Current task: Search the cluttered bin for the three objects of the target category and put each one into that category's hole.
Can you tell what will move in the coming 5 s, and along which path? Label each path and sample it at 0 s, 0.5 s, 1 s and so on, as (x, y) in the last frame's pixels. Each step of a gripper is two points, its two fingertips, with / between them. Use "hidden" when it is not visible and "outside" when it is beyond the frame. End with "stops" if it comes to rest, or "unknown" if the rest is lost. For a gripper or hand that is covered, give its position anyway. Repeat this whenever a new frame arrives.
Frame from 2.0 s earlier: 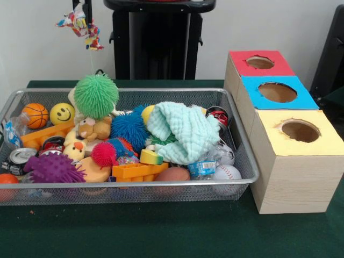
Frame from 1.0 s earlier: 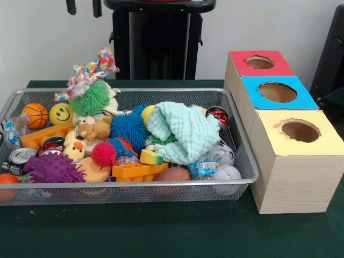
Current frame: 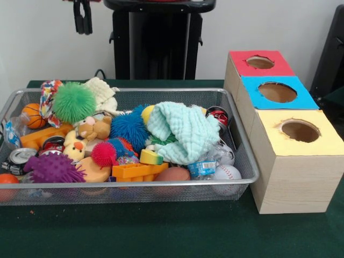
crumpled multicolored paper: (51, 102) (53, 99) (51, 98) (47, 97) (35, 95) (32, 95) (25, 94) (25, 98) stops
green spiky ball with eyes: (74, 103) (59, 123) stops
gripper: (80, 37)/(80, 37) (72, 78)/(72, 78) (71, 90)/(71, 90) (57, 95)/(57, 95) (58, 97)/(40, 95) (49, 97)/(31, 95) (26, 95)/(26, 95) (27, 92)/(27, 92) (37, 45)/(37, 45) (50, 18)/(43, 17) (17, 58)/outside

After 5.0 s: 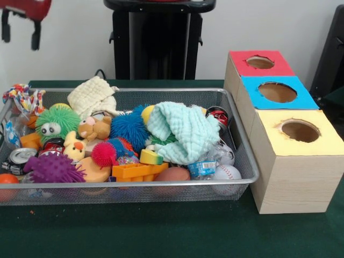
crumpled multicolored paper: (24, 99) (24, 99) (24, 99) (24, 100) (24, 100) (22, 100) (20, 101) (21, 101) (20, 96) (21, 98) (37, 54)
gripper: (30, 46)/(8, 40) (14, 83)/outside (45, 81)/(27, 78) (51, 96)/(33, 94) (57, 101)/(39, 101) (56, 102)/(37, 101) (36, 92)/(16, 89) (28, 96)/(8, 94) (37, 108)/(22, 107) (29, 105)/(29, 105) (42, 56)/(42, 56)

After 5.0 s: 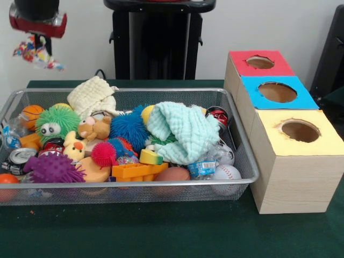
crumpled multicolored paper: (37, 54) (78, 37) (138, 47) (198, 71) (235, 104) (275, 123) (303, 120) (325, 115) (327, 123) (317, 125) (296, 104)
gripper: (43, 55)/(43, 55) (73, 35)/(73, 35) (156, 46)/(156, 46) (211, 75)/(211, 75) (245, 111)/(245, 111) (278, 129)/(278, 129) (309, 130)/(309, 130) (334, 120)/(334, 120) (329, 138)/(329, 138) (317, 136)/(317, 136) (299, 110)/(299, 110)

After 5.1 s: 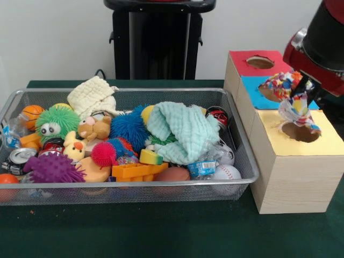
crumpled multicolored paper: (291, 99) (290, 86) (310, 89) (331, 96) (335, 104) (308, 109) (298, 113) (312, 111) (325, 109) (326, 110) (322, 115)
gripper: (293, 102)/(293, 102) (293, 89)/(293, 89) (313, 87)/(313, 87) outside outside (313, 109)/(313, 109) (303, 116)/(303, 116) (329, 112)/(329, 112) (340, 108)/(340, 108) (341, 112)/(341, 112) (337, 120)/(337, 120)

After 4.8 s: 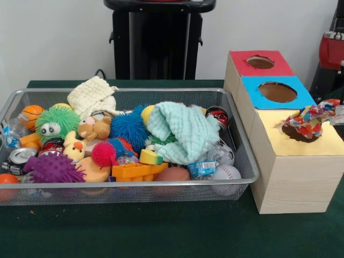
crumpled multicolored paper: (325, 115) (317, 116) (303, 112) (281, 115) (297, 114) (324, 119) (324, 119) (318, 117) (324, 112) (332, 104) (328, 99)
gripper: outside (328, 117)/(328, 117) (313, 109)/(313, 109) (282, 113)/(282, 113) (300, 114)/(300, 114) outside outside (326, 115)/(326, 115) (333, 110)/(333, 110) outside (332, 98)/(332, 98)

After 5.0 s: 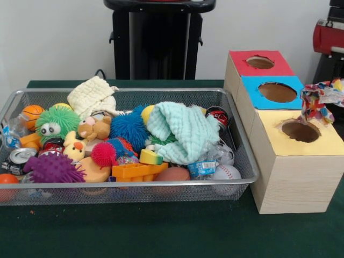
crumpled multicolored paper: (328, 99) (313, 101) (306, 104) (316, 109) (336, 108) (323, 103) (312, 105) (312, 112) (311, 123) (311, 130) (308, 120)
gripper: (332, 98)/(332, 98) (316, 100)/(316, 100) (301, 103)/(301, 103) (323, 105)/(323, 105) outside (340, 95)/(340, 95) (321, 101)/(321, 101) (323, 112)/(323, 112) (315, 129)/(315, 129) (315, 142)/(315, 142) (312, 125)/(312, 125)

